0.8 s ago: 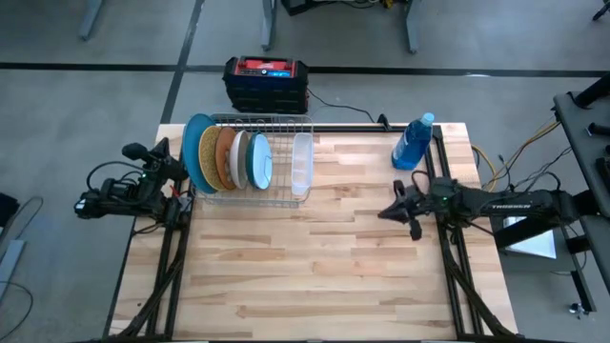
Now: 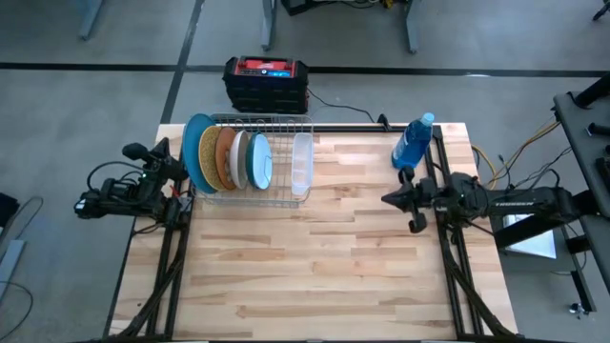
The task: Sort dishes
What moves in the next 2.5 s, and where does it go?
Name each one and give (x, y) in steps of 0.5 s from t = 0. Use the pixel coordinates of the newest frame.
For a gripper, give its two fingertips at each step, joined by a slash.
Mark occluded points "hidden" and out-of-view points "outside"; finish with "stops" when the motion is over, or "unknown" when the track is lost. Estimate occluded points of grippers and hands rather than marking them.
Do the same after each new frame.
robot's right gripper: (381, 202)/(381, 202) (388, 208)/(388, 208) (390, 220)/(390, 220) (384, 223)/(384, 223) stops

